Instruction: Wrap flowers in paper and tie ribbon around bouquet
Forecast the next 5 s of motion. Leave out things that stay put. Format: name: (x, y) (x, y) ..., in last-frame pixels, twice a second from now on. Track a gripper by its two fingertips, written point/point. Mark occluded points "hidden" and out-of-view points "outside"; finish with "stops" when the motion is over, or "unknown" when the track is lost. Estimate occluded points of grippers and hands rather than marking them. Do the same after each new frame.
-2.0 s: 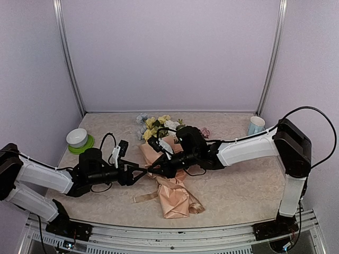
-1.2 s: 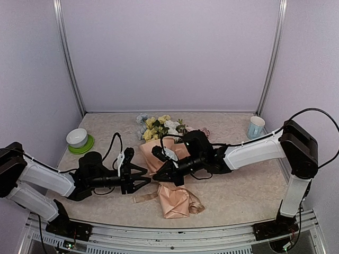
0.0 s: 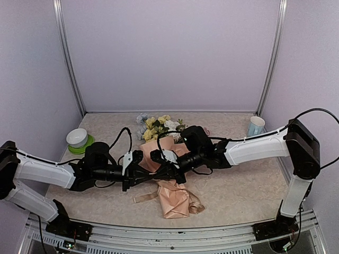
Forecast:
flower bouquet in peach paper: (169, 160) (169, 160) (169, 160) (169, 160) (171, 160) (174, 162) (177, 165) (178, 167) stops
peach satin ribbon: (169, 190) (169, 190) (169, 190) (169, 189) (170, 187) (174, 186) (179, 187) (182, 188) (184, 189) stops
robot's left gripper: (152, 174)/(152, 176) (151, 175)/(151, 175) (150, 175)/(150, 175) (149, 175)/(149, 175) (150, 178)/(150, 178) (156, 178)/(156, 178) (157, 180)/(157, 180) (156, 183)/(158, 192) (166, 167)/(170, 179) (177, 174)/(178, 180) (172, 174)/(174, 183)
robot's right gripper: (154, 178)/(154, 178) (161, 170)/(162, 162) (161, 175)/(162, 169) (162, 172)/(162, 172) (167, 168)/(167, 168) (176, 173)/(176, 173) (182, 178)/(182, 178) (184, 177)/(184, 177) (181, 177)/(181, 177) stops

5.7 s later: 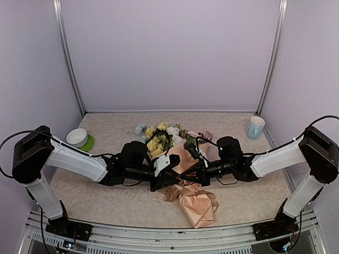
robot's left gripper: (178, 176)/(179, 181) (178, 180)/(178, 180) (179, 181)/(179, 181) (179, 181)/(179, 181) (180, 183)/(180, 183) (179, 184)/(179, 184) (178, 188)/(178, 188) stops
robot's right gripper: (181, 177)/(181, 177) (181, 178)/(181, 177) (193, 179)/(196, 174) (193, 198)/(195, 194) (189, 192)/(189, 192) (182, 188)/(182, 188) (180, 186)/(180, 186) (181, 184)/(185, 181) (191, 190)/(196, 184) (192, 187)/(193, 186) (188, 188)/(188, 188)

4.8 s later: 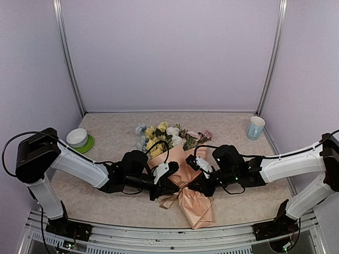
peach satin ribbon: (182, 192) (181, 192) (181, 194) (180, 192) (179, 191) (176, 192) (175, 192) (174, 191) (175, 189) (177, 189) (179, 189)
robot's left gripper: (178, 190)/(178, 190) (179, 189)/(179, 189) (180, 191)/(180, 191) (178, 193)/(179, 196) (174, 182)/(177, 192) (157, 189)/(162, 199) (158, 198)/(163, 209) (164, 206)/(165, 208) (165, 206)/(165, 206) (162, 204)/(162, 204) (162, 204)/(162, 204)
robot's right gripper: (188, 187)/(189, 186) (185, 190)/(185, 190) (180, 188)/(180, 187) (185, 185)/(188, 182) (177, 178)/(179, 175) (174, 180)/(176, 177) (174, 185)/(176, 181) (175, 184)/(175, 184) (177, 176)/(177, 176) (187, 180)/(188, 179) (197, 176)/(197, 176)

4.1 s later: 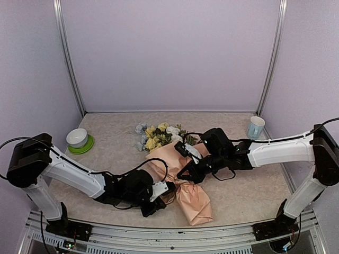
peach satin ribbon: (175, 188) (178, 189) (179, 189) (179, 189) (179, 189) (179, 187) (182, 185) stops
robot's left gripper: (165, 206)/(165, 206) (162, 204)/(162, 204) (162, 204)/(162, 204) (162, 204)/(162, 204) (162, 204)/(162, 204) (162, 204)/(162, 204) (163, 203)/(163, 203) (163, 203)/(163, 203) (163, 203)/(163, 203) (162, 201)/(162, 201) (156, 198)/(156, 198)
robot's right gripper: (178, 176)/(178, 176) (189, 180)/(189, 179) (196, 176)/(197, 176) (184, 178)/(185, 177) (183, 183)/(183, 183) (188, 175)/(188, 175) (190, 172)/(191, 172) (186, 171)/(186, 171) (200, 166)/(200, 166) (217, 174)/(217, 174) (224, 180)/(224, 180)

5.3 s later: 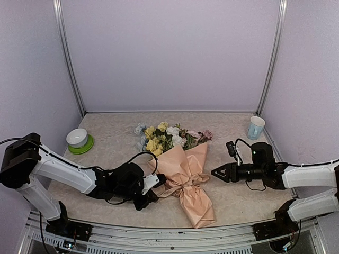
peach satin ribbon: (183, 185) (182, 186) (183, 184) (188, 182) (189, 184) (187, 185) (183, 186) (180, 188) (178, 185) (177, 183) (176, 180)
robot's left gripper: (157, 199)/(157, 199) (157, 198)/(157, 198) (166, 178)/(166, 178) (183, 155)/(183, 155) (177, 156)/(177, 156) (175, 157)/(175, 157) (175, 158)/(175, 158) (172, 159)/(172, 159) (168, 155)/(168, 155) (153, 171)/(153, 171) (134, 158)/(149, 173)
robot's right gripper: (212, 172)/(217, 171) (203, 177)/(205, 176) (200, 183)/(200, 183) (196, 203)/(196, 203) (198, 216)/(198, 216) (196, 220)/(196, 220) (193, 224)/(193, 224) (188, 225)/(188, 225) (189, 194)/(189, 194) (205, 169)/(205, 169) (214, 154)/(229, 153)

